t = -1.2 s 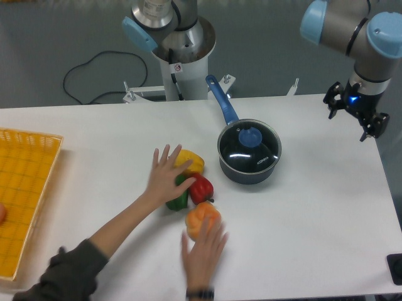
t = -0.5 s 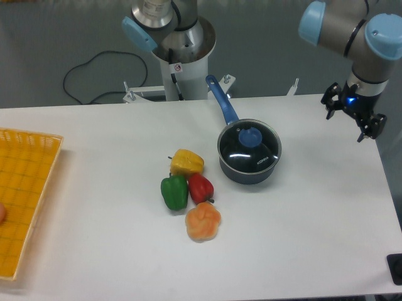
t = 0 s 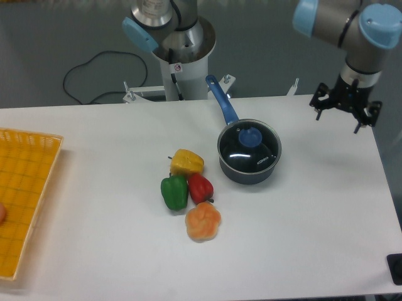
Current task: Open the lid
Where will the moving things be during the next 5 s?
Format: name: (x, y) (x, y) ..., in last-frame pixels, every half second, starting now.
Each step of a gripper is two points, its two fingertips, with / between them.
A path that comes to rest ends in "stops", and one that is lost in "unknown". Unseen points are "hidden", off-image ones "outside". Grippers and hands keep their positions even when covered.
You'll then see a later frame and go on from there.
gripper: (356, 125)/(320, 114) (321, 111)/(287, 108) (288, 112)/(255, 112) (272, 114)/(239, 115) (267, 122)/(235, 124) (272, 124)/(239, 128) (270, 131)/(238, 135) (267, 133)/(235, 137) (265, 131)/(233, 136) (264, 132)/(234, 136) (262, 133)/(236, 137)

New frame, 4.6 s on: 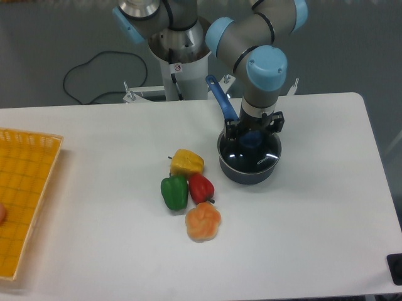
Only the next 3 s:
glass lid with blue knob: (249, 145) (249, 146) (250, 147) (252, 147) (254, 148) (258, 146) (263, 144)
gripper: (263, 132)/(234, 136) (261, 134)/(236, 137) (262, 134)/(240, 137) (262, 135)/(241, 138) (260, 136)/(245, 138) (265, 134)/(249, 137) (272, 129)/(255, 132)

